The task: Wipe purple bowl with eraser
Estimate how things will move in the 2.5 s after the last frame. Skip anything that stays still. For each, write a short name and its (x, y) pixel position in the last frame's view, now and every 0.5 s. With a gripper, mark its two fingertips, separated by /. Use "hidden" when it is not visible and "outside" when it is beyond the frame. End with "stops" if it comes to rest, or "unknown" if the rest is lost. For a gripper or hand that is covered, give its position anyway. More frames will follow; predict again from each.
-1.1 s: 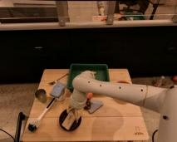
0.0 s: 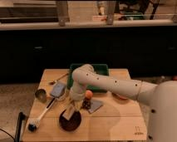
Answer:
beige eraser: (70, 111) (66, 115) (69, 119) (74, 117) (72, 112) (65, 115)
robot's right gripper: (73, 107)/(71, 106) (68, 109)/(66, 108) (72, 115)/(70, 114) (77, 113)/(75, 111) (74, 107)/(73, 106) (67, 110)/(65, 109)

